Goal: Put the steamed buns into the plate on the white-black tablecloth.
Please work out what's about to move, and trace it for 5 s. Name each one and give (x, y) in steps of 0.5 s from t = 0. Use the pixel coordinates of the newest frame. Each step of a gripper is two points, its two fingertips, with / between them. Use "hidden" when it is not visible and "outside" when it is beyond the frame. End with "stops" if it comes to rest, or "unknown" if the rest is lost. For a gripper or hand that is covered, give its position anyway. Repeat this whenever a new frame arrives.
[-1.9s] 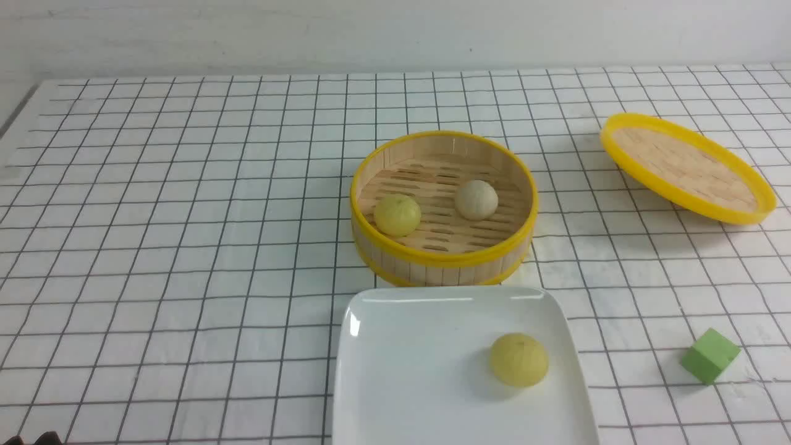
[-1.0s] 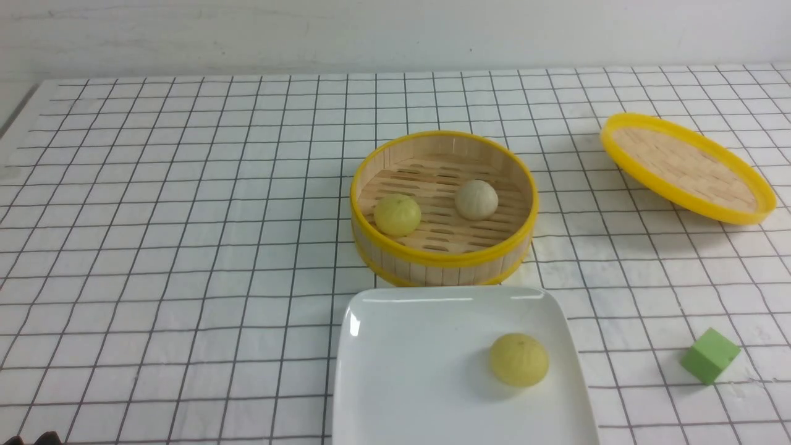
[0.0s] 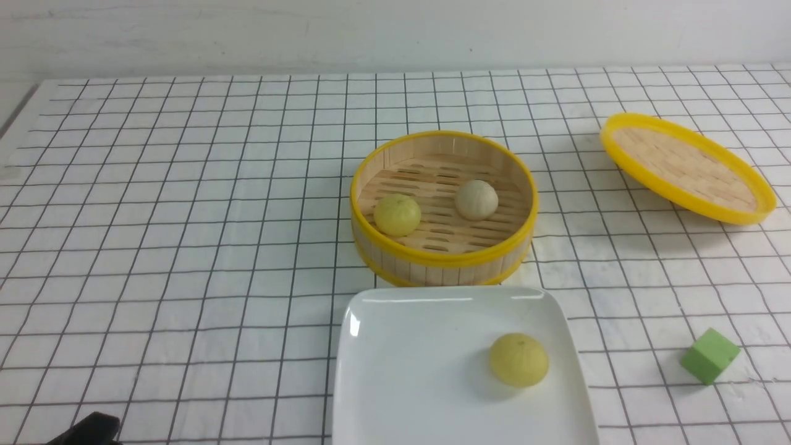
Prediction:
white steamed bun: (476, 199) (476, 199) (476, 199) (476, 199) hidden hidden (487, 419) (487, 426) (488, 433) stops
yellow steamed bun: (397, 215) (397, 215) (397, 215) (397, 215) (397, 215) (397, 215) (397, 215) (397, 215) (397, 215) (398, 218) (409, 278)
robot's left gripper: outside/(102, 426) outside (127, 402)/(128, 402) (151, 390)/(161, 387) (130, 392)/(159, 384) (129, 397)/(159, 388) (129, 388)/(159, 378) (223, 318)/(226, 317) (360, 200)/(395, 200) (386, 222)/(392, 223) (359, 100)/(361, 100)
robot's right gripper: outside outside (725, 367)/(726, 367) (516, 235)/(535, 229) (462, 197)/(491, 188) (494, 242)/(497, 241) (477, 403)/(507, 388) (697, 318)/(701, 316) (766, 330)/(766, 330) (755, 322)/(756, 322) (755, 322)/(756, 321)

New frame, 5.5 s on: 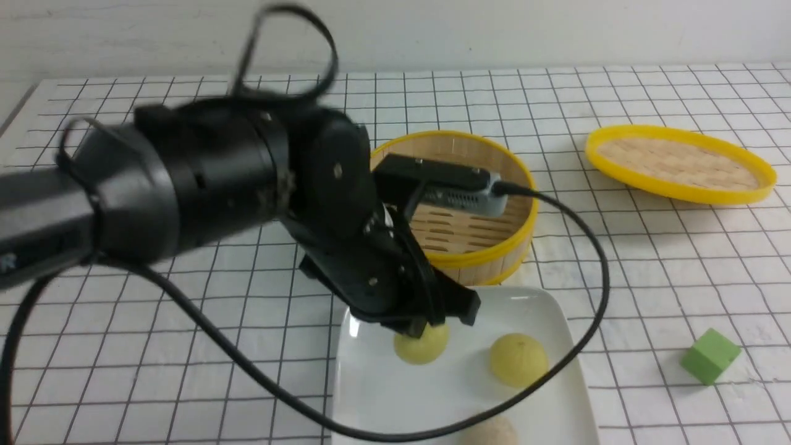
yellow steamed bun: (420, 337) (415, 349) (409, 355) stops
robot's left gripper: (412, 319)/(416, 321) (404, 324)/(439, 332) (409, 322)/(410, 322) (402, 332)/(402, 333) (384, 334)/(384, 334) (230, 253)/(231, 253) (140, 352)/(142, 352) (159, 390)/(162, 391) (64, 406)/(69, 408) outside outside

